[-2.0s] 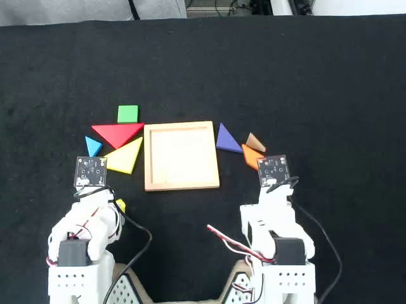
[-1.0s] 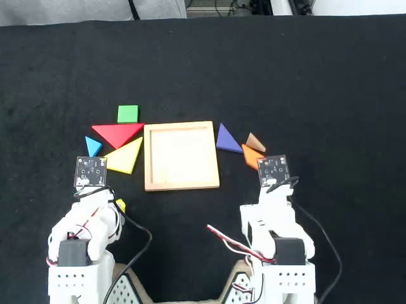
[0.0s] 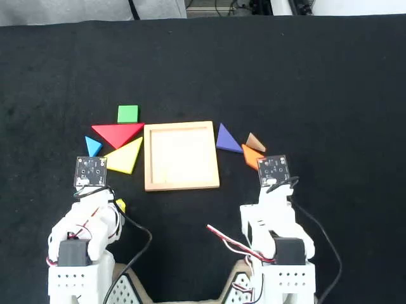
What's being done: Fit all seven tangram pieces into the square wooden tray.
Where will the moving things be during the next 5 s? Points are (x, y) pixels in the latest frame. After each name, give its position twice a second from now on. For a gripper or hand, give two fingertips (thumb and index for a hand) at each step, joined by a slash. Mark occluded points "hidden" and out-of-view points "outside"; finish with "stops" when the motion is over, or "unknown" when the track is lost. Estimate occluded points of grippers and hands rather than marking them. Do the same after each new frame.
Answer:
right gripper: (266, 199)/(273, 199) (266, 199)/(273, 199) (266, 199)/(273, 199) (266, 199)/(273, 199) (266, 199)/(273, 199) (265, 199)/(271, 198) (262, 198)/(268, 198) (265, 162)/(271, 162) (269, 126)/(274, 127) (268, 96)/(274, 97) (250, 89)/(256, 89)

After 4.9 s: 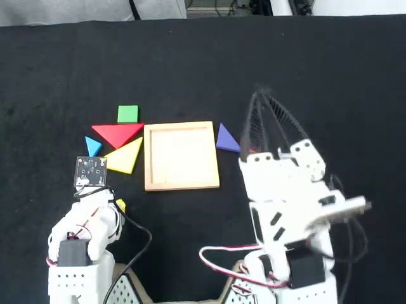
left gripper: (95, 203)/(119, 199) (95, 203)/(119, 199) (95, 203)/(119, 199) (86, 181)/(110, 177) (77, 151)/(99, 148) (79, 137)/(110, 143) (114, 151)/(150, 172) (111, 149)/(133, 171) (112, 150)/(132, 173) stops
right gripper: (256, 91)/(263, 91) (224, 84)/(231, 84) (243, 123)/(249, 123) (238, 132)/(244, 131) (234, 134)/(240, 134) (233, 134)/(239, 133) (233, 134)/(239, 133) (233, 134)/(239, 133) (231, 136)/(237, 135) (229, 138)/(235, 136) (228, 139)/(233, 137)

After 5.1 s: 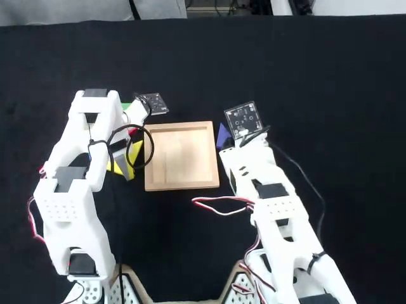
yellow large triangle: (122, 159) (122, 158) (122, 158) (128, 148) (143, 140) (162, 148) (164, 148) (169, 158) (166, 155) stops
left gripper: (114, 152)/(131, 175) (115, 151)/(129, 174) (115, 151)/(128, 172) (125, 139)/(144, 153) (138, 132)/(159, 132) (154, 141)/(178, 134) (156, 142)/(180, 134) (160, 149)/(187, 146) (157, 146)/(184, 142) (154, 133)/(185, 127) (168, 130)/(203, 128)
right gripper: (228, 139)/(233, 137) (228, 139)/(233, 137) (228, 139)/(233, 137) (228, 139)/(233, 137) (230, 139)/(235, 137) (249, 133)/(254, 133) stops

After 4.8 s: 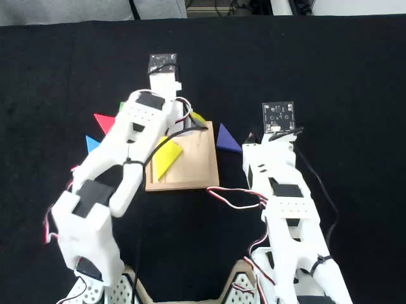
yellow large triangle: (165, 154) (163, 157) (162, 160) (162, 161) hidden (154, 152) stops
left gripper: (167, 127)/(203, 124) (170, 135)/(202, 134) (173, 148)/(200, 153) (176, 159)/(195, 168) (177, 160)/(188, 164) (169, 159)/(178, 161) (136, 137)/(144, 138) (92, 116)/(102, 114) (72, 114)/(81, 111) (60, 115)/(68, 111) (56, 115)/(64, 111)
right gripper: (250, 132)/(254, 132) (250, 132)/(254, 132) (250, 132)/(254, 132) (250, 132)/(254, 132) (250, 132)/(254, 132) (250, 132)/(254, 132) (250, 132)/(254, 132) (226, 144)/(231, 143) (205, 152)/(210, 150) (194, 163)/(199, 160) (190, 174)/(195, 171)

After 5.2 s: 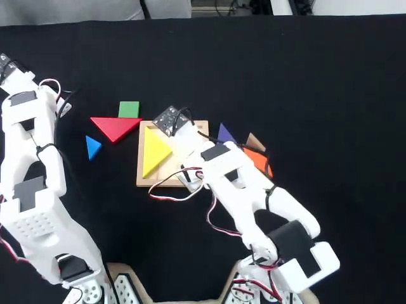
red large triangle: (115, 127) (115, 127) (115, 127) (115, 127) (115, 127) (115, 127) (116, 126) (116, 126) (116, 125) (105, 146) (94, 158)
green square: (129, 110) (129, 110) (129, 110) (129, 110) (129, 110) (129, 110) (129, 110) (129, 110) (129, 110) (121, 131) (110, 144)
blue small triangle: (93, 146) (93, 146) (93, 146) (93, 146) hidden hidden (93, 146) (93, 146) (93, 146) (84, 149) (74, 153)
left gripper: (56, 115)/(64, 111) (56, 116)/(64, 111) (56, 116)/(64, 111) (81, 110)/(95, 108) (100, 117)/(114, 134) (100, 117)/(115, 137) (97, 110)/(114, 125) (120, 92)/(145, 99) (114, 87)/(140, 93) (107, 105)/(132, 121) (96, 114)/(120, 130)
right gripper: (190, 177)/(195, 174) (195, 172)/(200, 169) (201, 168)/(206, 164) (218, 152)/(223, 149) (218, 151)/(223, 149) (218, 150)/(223, 148) (220, 148)/(225, 146) stops
human hand: outside outside outside outside outside outside outside (79, 303)/(108, 291) (63, 303)/(77, 299) outside outside

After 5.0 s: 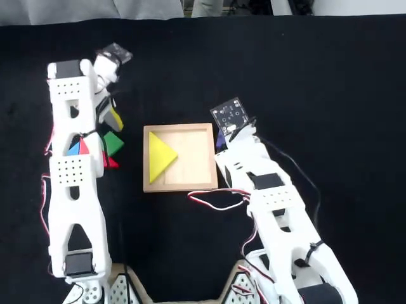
green square: (110, 144) (110, 144) (110, 144) (110, 144) (111, 145) (115, 148) (120, 151) stops
left gripper: (96, 114)/(120, 130) (86, 129)/(110, 147) (79, 132)/(105, 140) (73, 135)/(100, 134) (70, 137)/(99, 132) (81, 141)/(104, 138) (94, 147)/(108, 148) (89, 155)/(104, 157) (70, 159)/(84, 160) (63, 160)/(78, 156) (70, 159)/(97, 147)

